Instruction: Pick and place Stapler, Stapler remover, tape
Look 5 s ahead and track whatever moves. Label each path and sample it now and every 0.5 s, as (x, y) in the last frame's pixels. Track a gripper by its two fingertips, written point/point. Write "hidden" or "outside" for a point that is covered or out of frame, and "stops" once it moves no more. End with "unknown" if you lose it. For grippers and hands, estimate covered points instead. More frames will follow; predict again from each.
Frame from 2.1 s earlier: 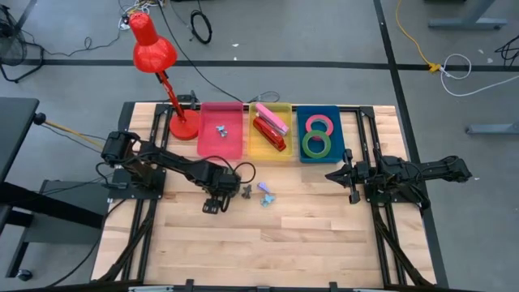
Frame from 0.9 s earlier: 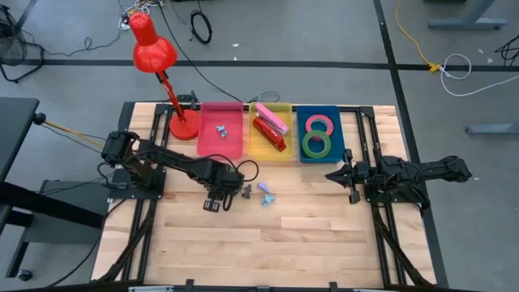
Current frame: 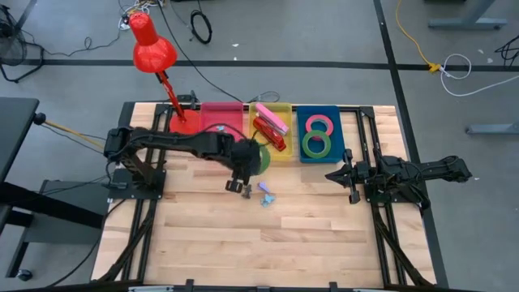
wide green tape roll: (256, 160) (273, 142) (283, 135) (285, 133) (286, 132) (287, 132) (288, 132) (290, 134) (292, 137) stops
robot's left gripper: (252, 169)/(251, 174) (272, 154)/(270, 159) (284, 145)/(283, 151) (284, 144)/(283, 150) (284, 144)/(283, 150) (286, 142)/(285, 148) (286, 144)/(285, 150) (287, 149)/(285, 155) stops
robot's right gripper: (326, 178)/(326, 177) (326, 178)/(326, 177) (326, 178)/(326, 177) (327, 174)/(327, 173) (335, 149)/(336, 148) (339, 143)/(342, 137) (340, 142)/(345, 130) (331, 143)/(338, 130) (318, 143)/(325, 129) (304, 135)/(312, 120) (296, 130)/(304, 116)

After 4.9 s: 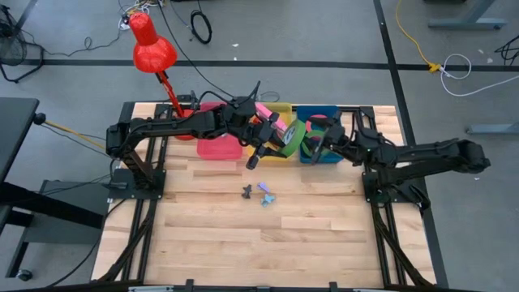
robot's left gripper: (289, 150)/(287, 156) (289, 150)/(287, 156) (289, 150)/(287, 156) (289, 150)/(287, 156) (289, 150)/(287, 156) (289, 150)/(287, 156) (290, 148)/(287, 155) (292, 139)/(287, 155) (291, 134)/(286, 153) (278, 133)/(274, 151) (274, 132)/(272, 143)
robot's right gripper: (297, 132)/(305, 117) (293, 129)/(299, 114) (293, 128)/(298, 116) (293, 126)/(296, 119) stops

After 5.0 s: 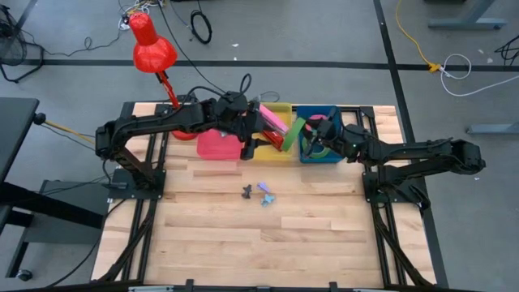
wide green tape roll: (293, 134) (297, 130) (302, 126) (307, 122) (312, 128) (316, 135) (317, 137) (319, 133) stops
robot's left gripper: (274, 132)/(272, 143) (273, 134)/(272, 139) (273, 137)/(273, 138) (272, 138)/(272, 139) (272, 138)/(272, 139) (272, 138)/(272, 139) (272, 138)/(272, 139) (272, 138)/(272, 139) (271, 139)/(271, 139) (267, 154)/(266, 156) (260, 166)/(257, 175)
robot's right gripper: (296, 123)/(299, 119) (297, 121)/(300, 117) (300, 119)/(303, 116) (310, 114)/(314, 111) (318, 121)/(323, 119) (322, 129)/(327, 127) (323, 132)/(330, 128) (320, 130)/(330, 125) (312, 130)/(321, 124) (304, 134)/(311, 126) (301, 142)/(307, 132)

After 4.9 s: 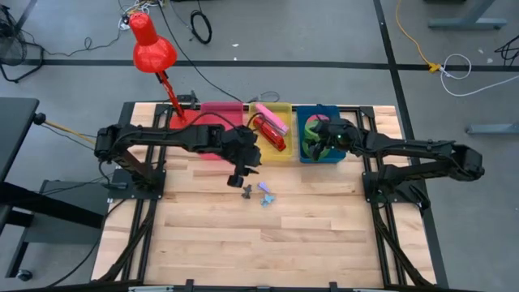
robot's left gripper: (261, 165)/(258, 173) (258, 176)/(254, 185) (254, 179)/(250, 188) (254, 174)/(250, 183) (256, 172)/(252, 181) (257, 171)/(254, 180) stops
robot's right gripper: (302, 139)/(309, 130) (296, 165)/(298, 154) (294, 175)/(295, 162) (297, 173)/(297, 166) (310, 174)/(310, 173) (322, 179)/(321, 179) (327, 176)/(327, 176) (333, 174)/(333, 174) (333, 168)/(333, 168) (329, 170)/(329, 170) (328, 171)/(328, 171)

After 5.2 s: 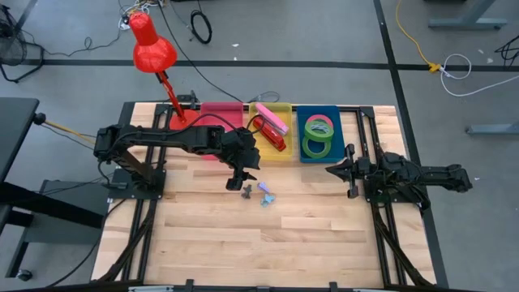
robot's left gripper: (259, 170)/(256, 179) (259, 169)/(256, 179) (259, 171)/(256, 180) (256, 177)/(252, 186) (245, 175)/(243, 184) (242, 175)/(240, 184) (242, 175)/(239, 184) (239, 176)/(237, 184) (240, 180)/(236, 188) (242, 182)/(238, 188) (246, 184)/(241, 189)

